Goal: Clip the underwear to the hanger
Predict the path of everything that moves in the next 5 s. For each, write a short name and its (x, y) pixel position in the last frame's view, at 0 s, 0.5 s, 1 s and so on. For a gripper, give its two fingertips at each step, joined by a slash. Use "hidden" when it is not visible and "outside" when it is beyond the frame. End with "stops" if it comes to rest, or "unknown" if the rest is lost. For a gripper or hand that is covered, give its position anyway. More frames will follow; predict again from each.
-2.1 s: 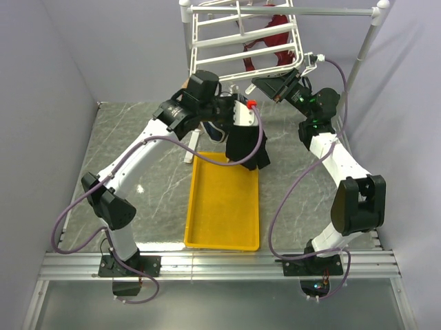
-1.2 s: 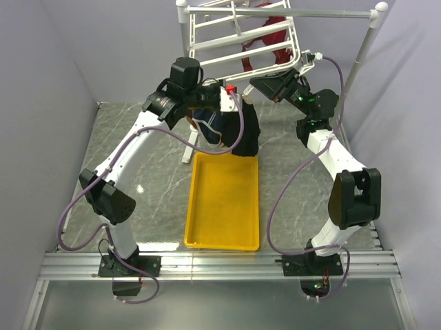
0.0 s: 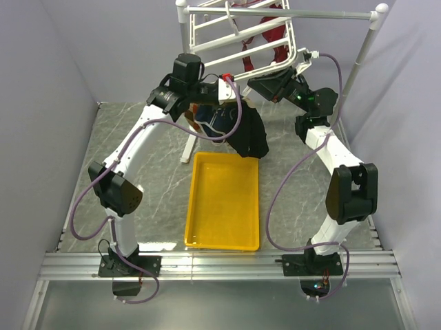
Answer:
black underwear with beige waistband: (247, 129) (237, 145) (237, 168) (239, 188) (230, 205) (227, 200) (226, 183) (228, 150) (234, 142) (239, 137) (241, 136)
robot's left gripper: (245, 101)/(245, 101) (237, 113)/(237, 113) (226, 164)/(226, 164) (243, 155)/(243, 155) (203, 198)/(203, 198) (213, 176)/(212, 178) (218, 162)/(218, 162) (237, 109)/(237, 109) (236, 100)/(236, 100) (235, 101)/(235, 101) (236, 97)/(236, 97)

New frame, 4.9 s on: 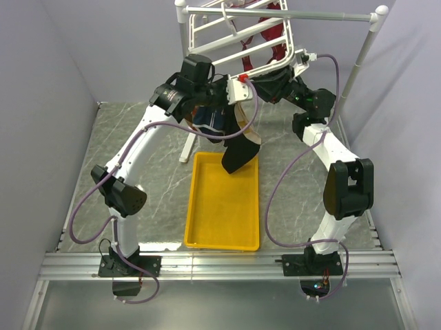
black underwear with beige waistband: (241, 136) (243, 133) (241, 129) (241, 129) (243, 126) (244, 126) (244, 123) (243, 126) stops
robot's left gripper: (235, 97)/(235, 97) (237, 93)/(237, 93) (237, 90)/(237, 90) (236, 88)/(236, 88) (236, 87)/(236, 87) (237, 86)/(237, 86) (238, 83)/(238, 83) (240, 83)/(240, 83) (242, 80)/(242, 80) (236, 78)/(238, 84) (230, 69)/(236, 82)
robot's right gripper: (245, 84)/(245, 81) (243, 85)/(244, 81) (243, 81)/(244, 78) (241, 80)/(242, 77) (240, 79)/(241, 76) (240, 79)/(241, 76) (240, 79)/(241, 76) (238, 83)/(240, 76) (235, 93)/(241, 76) (235, 103)/(242, 87) (236, 108)/(243, 91)

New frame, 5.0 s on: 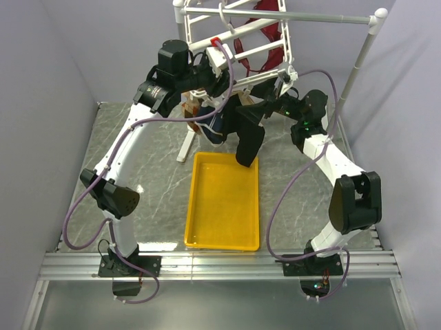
black underwear with beige waistband: (245, 129) (241, 131) (236, 132) (235, 131) (240, 129) stops
robot's left gripper: (230, 69)/(236, 82) (229, 69)/(237, 84) (230, 70)/(238, 85) (231, 66)/(238, 81) (231, 63)/(239, 78) (231, 62)/(239, 78) (229, 61)/(238, 77) (222, 60)/(230, 76) (224, 72)/(230, 87) (231, 86)/(233, 102) (237, 83)/(240, 97)
robot's right gripper: (236, 108)/(243, 91) (238, 119)/(244, 98) (243, 128)/(247, 103) (243, 125)/(246, 101) (246, 117)/(248, 96) (249, 103)/(254, 83) (253, 113)/(258, 87) (271, 117)/(278, 92) (280, 112)/(290, 95) (265, 95)/(274, 80) (265, 95)/(273, 83)

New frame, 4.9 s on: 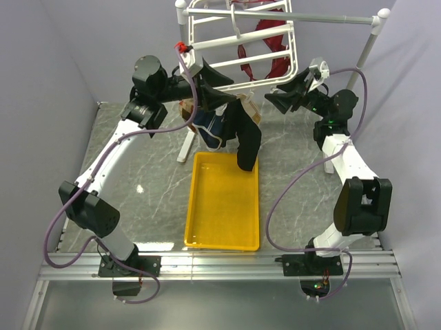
robot's left gripper: (234, 82)/(237, 97) (246, 84)/(249, 96) (265, 96)/(270, 105) (269, 93)/(278, 100) (265, 89)/(277, 93) (260, 89)/(272, 92) (266, 85)/(277, 88) (269, 84)/(278, 86) (267, 82)/(276, 81) (269, 81)/(269, 81) (270, 81)/(270, 81)
robot's right gripper: (265, 94)/(272, 82) (267, 96)/(271, 88) (267, 97)/(269, 92) (264, 98)/(266, 93) (265, 96)/(267, 91) (265, 93)/(267, 88) (264, 93)/(266, 88) (264, 92)/(266, 87) (262, 89)/(265, 85) (262, 91)/(264, 86) (257, 109)/(265, 93)

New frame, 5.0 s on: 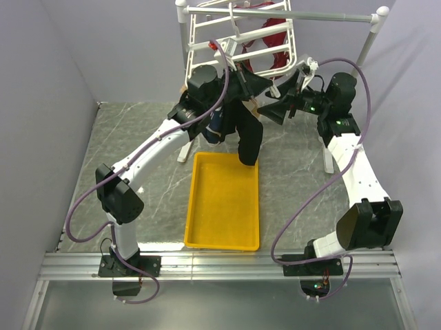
black underwear with beige waistband: (244, 125) (243, 127) (242, 126) (234, 129) (230, 133) (226, 131) (227, 133) (229, 136) (229, 136) (234, 134) (236, 131)
robot's left gripper: (270, 81)/(270, 81) (269, 82)/(269, 82) (266, 83)/(266, 83) (256, 86)/(256, 86) (248, 88)/(248, 88) (247, 88)/(247, 88) stops
robot's right gripper: (258, 109)/(266, 94) (278, 130)/(286, 111) (269, 124)/(274, 111) (263, 121)/(265, 107) (250, 122)/(250, 107) (242, 127)/(239, 113) (242, 133)/(239, 121) (243, 140)/(242, 132) (245, 142)/(244, 140) (247, 136)/(247, 136) (254, 125)/(254, 125)

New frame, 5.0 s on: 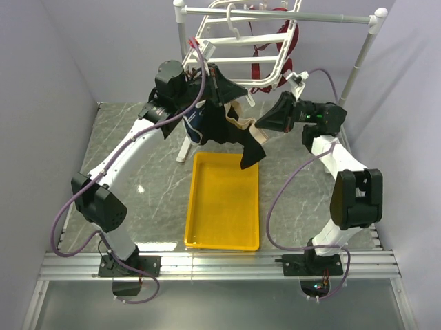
black underwear with beige waistband: (236, 131) (241, 127) (241, 128) (240, 127) (240, 127) (240, 127) (240, 127) (239, 127) (238, 127) (240, 126) (242, 124)
robot's left gripper: (245, 90)/(245, 90) (246, 92)/(246, 92) (245, 93)/(245, 93) (244, 94)/(244, 94) (244, 93)/(244, 93) (244, 92)/(244, 92) (243, 93)/(243, 93) (243, 94)/(243, 94) (243, 96)/(243, 96) (240, 94)/(244, 100) (227, 96)/(235, 108)
robot's right gripper: (255, 124)/(255, 124) (259, 111)/(259, 111) (259, 111)/(259, 111) (258, 112)/(258, 112) (256, 112)/(256, 112) (254, 112)/(254, 112) (254, 110)/(254, 110) (253, 108)/(253, 108) (252, 108)/(252, 108) (252, 108)/(252, 108) (256, 106)/(256, 106)

